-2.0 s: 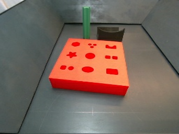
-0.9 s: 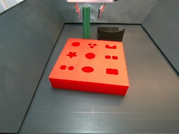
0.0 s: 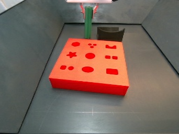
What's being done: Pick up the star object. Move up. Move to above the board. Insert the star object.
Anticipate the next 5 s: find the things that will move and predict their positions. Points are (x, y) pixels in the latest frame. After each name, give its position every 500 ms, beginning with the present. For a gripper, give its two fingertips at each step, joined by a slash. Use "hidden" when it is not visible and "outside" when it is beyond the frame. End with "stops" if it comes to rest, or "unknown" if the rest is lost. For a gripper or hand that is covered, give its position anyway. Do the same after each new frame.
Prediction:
green star peg: (88, 23) (88, 23) (89, 21) (89, 12) (88, 1) stops
gripper: (93, 19)/(86, 19) (93, 19)/(85, 19) (94, 17)/(86, 17) (94, 6)/(86, 6) outside outside outside outside outside outside outside

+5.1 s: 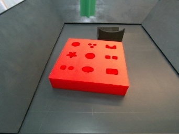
green star peg: (88, 0) (85, 1) (72, 4) (69, 17) (69, 26) (69, 31) (68, 33) (68, 32) (69, 30) (70, 31) (71, 32)
gripper: outside outside outside (76, 11)/(64, 8) (76, 23)/(67, 19) (74, 30)/(68, 25) (71, 31)/(69, 26) (69, 30)/(68, 24) (70, 29)/(70, 23) (73, 28)/(74, 23) (72, 32)/(73, 26)

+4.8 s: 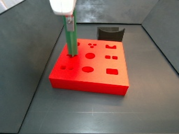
green star peg: (71, 32) (71, 32) (70, 32) (69, 33) (67, 32) (67, 33) (67, 33) (69, 34) (72, 37) (74, 39) (72, 41)
red board with shaped holes: (90, 65) (90, 65) (90, 65) (90, 65) (90, 65) (89, 65) (89, 65) (89, 65) (90, 62) (92, 62) (92, 63)
gripper: (72, 31)/(73, 26) (71, 32)/(72, 26) (70, 32)/(72, 26) (70, 32)/(71, 26) (65, 32)/(68, 27) (72, 29)/(75, 24) (70, 31)/(73, 26) (66, 34)/(70, 29) (74, 41)/(76, 36) (74, 45)/(75, 39) (73, 45)/(74, 40)

